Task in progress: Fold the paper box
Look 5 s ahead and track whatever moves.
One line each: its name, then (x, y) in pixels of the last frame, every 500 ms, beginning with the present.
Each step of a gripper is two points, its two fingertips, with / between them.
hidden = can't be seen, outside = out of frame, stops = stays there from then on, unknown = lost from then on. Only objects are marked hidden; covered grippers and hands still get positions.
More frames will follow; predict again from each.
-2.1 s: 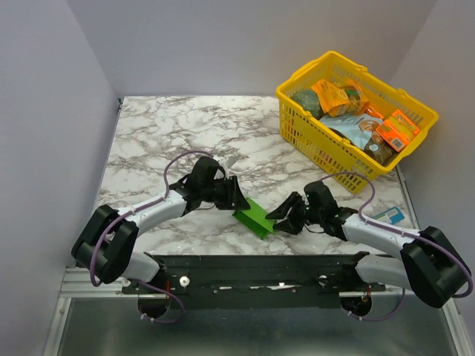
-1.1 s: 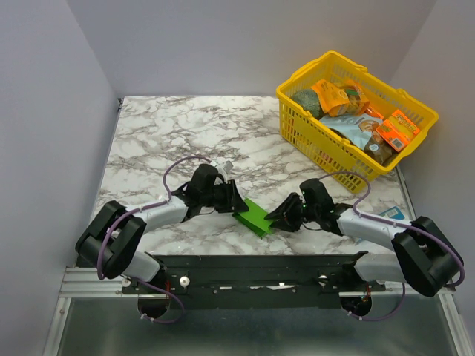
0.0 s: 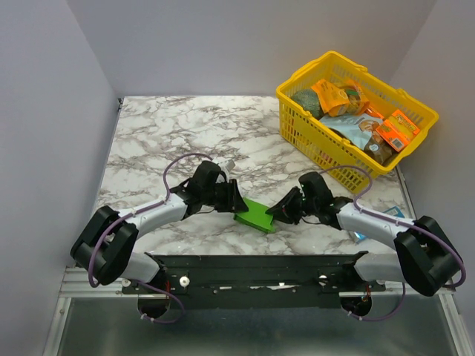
robot's left gripper: (243, 210)/(249, 209) (241, 217)/(248, 217) (243, 209)/(249, 209) (241, 204)/(247, 205) (240, 203)/(248, 204) (235, 199)/(247, 200) (242, 206)/(247, 206) (245, 206)/(248, 207) (246, 205)/(249, 205) (246, 204)/(249, 204) (244, 201)/(247, 202)
robot's right gripper: (266, 212)/(268, 215) (265, 205)/(268, 209) (268, 196)/(279, 202) (270, 204)/(284, 207) (273, 210)/(281, 213) (274, 210)/(279, 212) (272, 208)/(286, 212) (257, 205)/(274, 193) (252, 219)/(266, 202) (250, 220)/(265, 203) (247, 217)/(263, 200)

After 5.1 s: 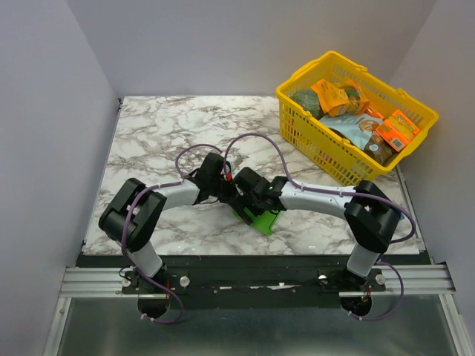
green paper box: (257, 214) (252, 214) (246, 212) (243, 211) (243, 213) (243, 214) (242, 214) (240, 217) stops
robot's left gripper: (244, 201)/(247, 202) (239, 200)/(242, 201) (231, 197)/(233, 198) (229, 196)/(231, 197) (228, 197)/(230, 198) (229, 196)/(230, 197) (229, 196)/(230, 197) (229, 196)/(230, 196) (228, 195)/(233, 197) (218, 196)/(231, 198) (226, 203)/(229, 203)
robot's right gripper: (247, 217)/(263, 201) (239, 219)/(256, 204) (236, 208)/(254, 193) (238, 211)/(256, 197) (237, 215)/(253, 200) (236, 215)/(254, 201) (235, 213)/(253, 199) (232, 218)/(250, 204) stops

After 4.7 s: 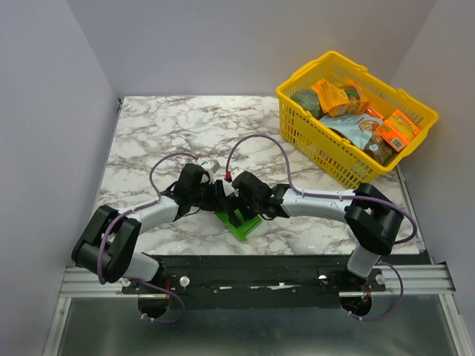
green paper box: (238, 219) (239, 219) (240, 219) (240, 219) (240, 219) (238, 218) (235, 218) (238, 223) (243, 229) (246, 230) (251, 226)
robot's left gripper: (222, 203)/(231, 204) (228, 203)/(230, 203) (230, 203)/(232, 203) (229, 202)/(231, 202) (229, 202)/(230, 202) (228, 202)/(229, 202) (215, 202)/(230, 201) (200, 187)/(219, 185) (208, 184)/(224, 191) (222, 201)/(231, 207) (230, 210)/(233, 214)
robot's right gripper: (231, 220)/(248, 207) (231, 221)/(249, 208) (233, 222)/(251, 208) (232, 222)/(250, 209) (230, 224)/(249, 210) (231, 225)/(249, 211) (228, 224)/(244, 212) (231, 235)/(245, 222) (242, 234)/(251, 225) (248, 229)/(249, 224) (251, 223)/(252, 219)

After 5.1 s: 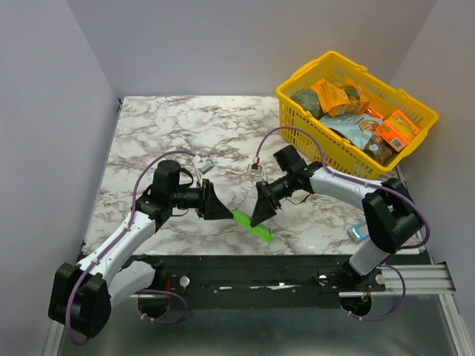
green paper box: (252, 225) (252, 225) (255, 226) (255, 224) (252, 223) (250, 228) hidden (245, 237) (244, 254) (242, 262) (242, 262)
robot's left gripper: (231, 212)/(234, 215) (232, 214)/(233, 214) (235, 214)/(235, 214) (233, 220)/(233, 220) (232, 219)/(232, 219) (230, 220)/(230, 220) (224, 218)/(235, 217) (207, 197)/(223, 200) (221, 201)/(229, 216) (216, 200)/(229, 211) (200, 191)/(218, 198)
robot's right gripper: (251, 223)/(252, 220) (251, 224)/(253, 221) (252, 225)/(256, 222) (251, 215)/(261, 207) (246, 231)/(259, 212) (243, 234)/(254, 215) (244, 228)/(250, 217) (244, 239)/(248, 229) (252, 228)/(253, 224) (244, 248)/(249, 226) (235, 275)/(244, 249)

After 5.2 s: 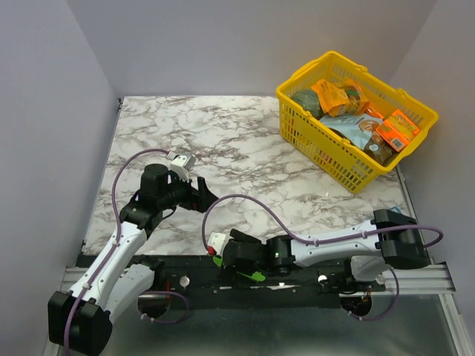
green paper box: (242, 263) (241, 264) (245, 260) (254, 244) (259, 236) (257, 244) (255, 245) (253, 240) (257, 230) (259, 227) (261, 226)
robot's left gripper: (200, 191)/(218, 198) (200, 191)/(218, 198) (200, 191)/(218, 198) (214, 188)/(226, 200) (234, 204)/(238, 220) (242, 216)/(243, 233) (248, 235)/(247, 242) (247, 234)/(246, 239) (245, 221)/(246, 231) (238, 191)/(245, 210) (246, 197)/(250, 208)
robot's right gripper: (232, 274)/(241, 249) (230, 276)/(239, 251) (231, 267)/(238, 251) (249, 243)/(253, 235) (256, 234)/(258, 229) (254, 242)/(254, 238) (252, 240)/(252, 236) (253, 242)/(253, 227) (253, 234)/(254, 229) (258, 228)/(260, 224) (259, 229)/(261, 225)

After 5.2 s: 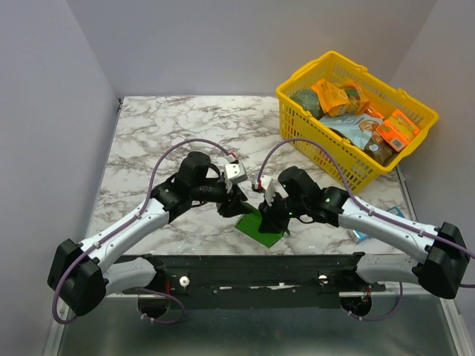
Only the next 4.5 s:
green paper box: (261, 226) (260, 228) (260, 228) (260, 228) (260, 226) (262, 225) (264, 230) (266, 236) (267, 241) (267, 242)
robot's left gripper: (248, 199)/(251, 210) (249, 192)/(253, 207) (251, 202)/(253, 212) (251, 207)/(251, 208) (249, 204)/(250, 207) (247, 200)/(250, 208) (245, 197)/(250, 215) (251, 212)/(251, 220) (252, 217)/(252, 218) (253, 218)/(253, 218)
robot's right gripper: (259, 230)/(261, 225) (259, 231)/(261, 227) (259, 231)/(261, 227) (259, 231)/(260, 227) (258, 228)/(260, 223) (260, 229)/(262, 225) (261, 237)/(263, 232) (265, 243)/(266, 238) stops

